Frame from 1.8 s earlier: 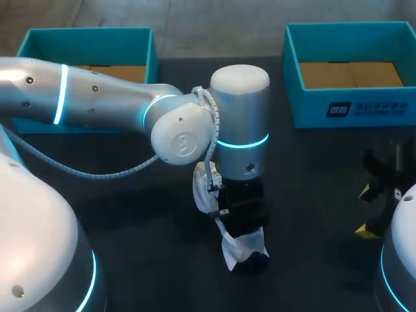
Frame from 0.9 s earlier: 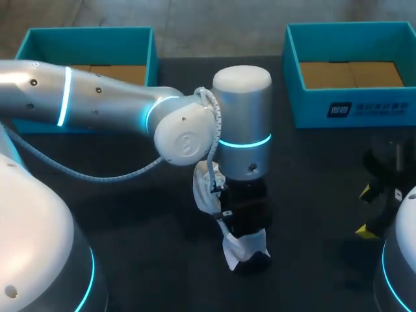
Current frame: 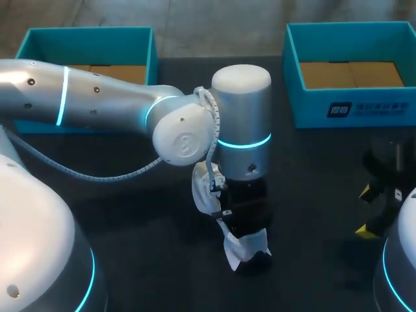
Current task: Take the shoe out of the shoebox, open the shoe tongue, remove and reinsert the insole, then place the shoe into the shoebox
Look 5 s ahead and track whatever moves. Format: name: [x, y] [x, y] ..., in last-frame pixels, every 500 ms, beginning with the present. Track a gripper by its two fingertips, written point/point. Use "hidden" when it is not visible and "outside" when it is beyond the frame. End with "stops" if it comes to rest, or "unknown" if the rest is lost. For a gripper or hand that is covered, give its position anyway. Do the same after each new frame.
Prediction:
robot's left gripper: [245, 244]/[245, 244] [245, 228]/[245, 229] [236, 212]/[235, 212] [246, 209]/[228, 215] [244, 208]/[219, 216] [246, 205]/[214, 216] [246, 202]/[212, 215] [242, 198]/[209, 213] [238, 183]/[207, 198] [231, 175]/[215, 183] [224, 177]/[215, 180]

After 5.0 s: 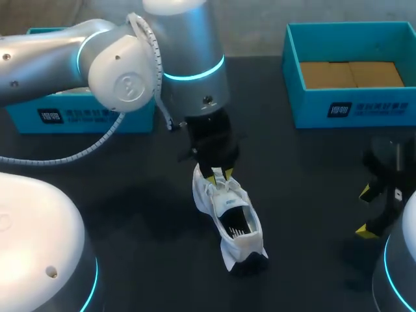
robot's left gripper: [224, 177]/[215, 180] [228, 193]/[221, 195] [238, 209]/[229, 212] [234, 208]/[226, 211] [241, 197]/[232, 201] [241, 192]/[214, 215] [245, 193]/[221, 220] [240, 205]/[235, 240] [241, 222]/[252, 254] [242, 231]/[256, 264] [246, 243]/[260, 272]

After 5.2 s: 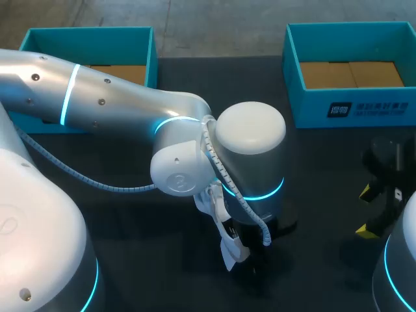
white sneaker with beige toe: [229, 216] [231, 212] [223, 187] [200, 139] [175, 94] [148, 55] [118, 33] [102, 19] [100, 12] [95, 11] [92, 13]
robot's left gripper: [249, 250]/[259, 270] [252, 255]/[255, 261] [244, 233]/[247, 239] [221, 188]/[223, 193] [189, 136]/[191, 142] [147, 89]/[148, 94] [115, 57]/[115, 61] [97, 36]/[97, 39] [97, 33]/[97, 36] [73, 30]/[71, 33] [50, 24]/[45, 26]

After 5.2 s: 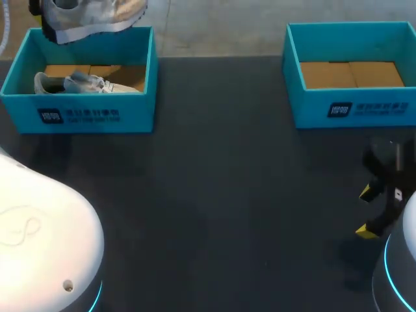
white sneaker with beige toe: [93, 14] [99, 18] [93, 24] [88, 30] [84, 34] [85, 41] [89, 47] [92, 54] [96, 61] [96, 64] [96, 66]
robot's left gripper: [46, 23]/[40, 23] [47, 22]/[40, 22] [39, 22]/[32, 22] [39, 30]/[33, 30] [33, 31]/[27, 30] [34, 39]/[28, 38] [40, 45]/[34, 44] [45, 52]/[40, 51] [49, 59]/[43, 58] [51, 64]/[45, 63] [51, 67]/[46, 67]

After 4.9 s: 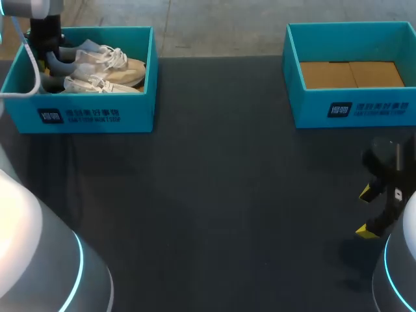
robot's left gripper: [52, 67]/[46, 66] [57, 64]/[38, 62] [58, 49]/[32, 47] [53, 36]/[22, 35] [46, 37]/[14, 36] [45, 53]/[11, 52] [47, 68]/[14, 67] [51, 76]/[19, 75] [56, 81]/[25, 79] [58, 83]/[28, 81] [60, 88]/[29, 87]

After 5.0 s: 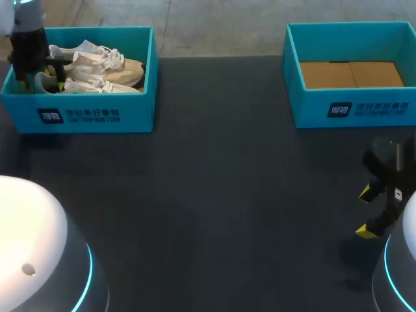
white sneaker with black logo: [88, 97] [88, 97] [88, 97] [89, 97] [91, 97] [91, 95] [88, 89] [85, 83] [80, 76] [72, 65] [67, 57]
robot's left gripper: [60, 88]/[29, 87] [59, 89]/[29, 89] [56, 90]/[27, 90] [55, 94]/[32, 94] [47, 97]/[38, 96] [47, 93]/[41, 93] [42, 84]/[37, 84] [38, 80]/[33, 80] [31, 81]/[26, 81] [19, 67]/[14, 67] [7, 51]/[2, 51]

